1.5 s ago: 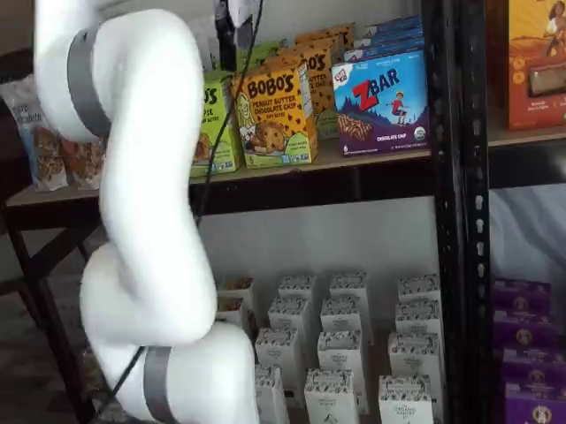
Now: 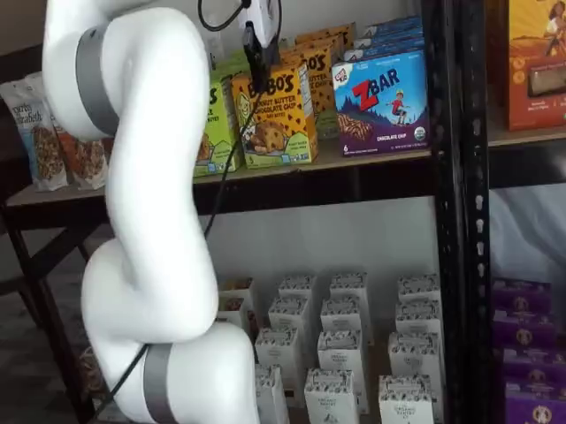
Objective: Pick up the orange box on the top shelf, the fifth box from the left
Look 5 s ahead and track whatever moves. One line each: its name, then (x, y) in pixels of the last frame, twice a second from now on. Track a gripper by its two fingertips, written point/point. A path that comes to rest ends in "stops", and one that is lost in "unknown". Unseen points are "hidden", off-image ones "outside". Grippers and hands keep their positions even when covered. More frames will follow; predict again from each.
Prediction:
orange Bobo's peanut butter chocolate chip box: (275, 116) (275, 116) (275, 116) (275, 116) (275, 116) (275, 116) (275, 114) (276, 111) (271, 108) (260, 107) (249, 106)
gripper: (265, 87)/(276, 65) (265, 99)/(277, 81) (265, 105)/(276, 88) (267, 103)/(276, 88) (269, 102)/(276, 91) (270, 102)/(276, 91) (271, 101)/(276, 92) (271, 97)/(276, 88) (270, 92)/(275, 82) (261, 88)/(266, 78) (242, 80)/(249, 71)

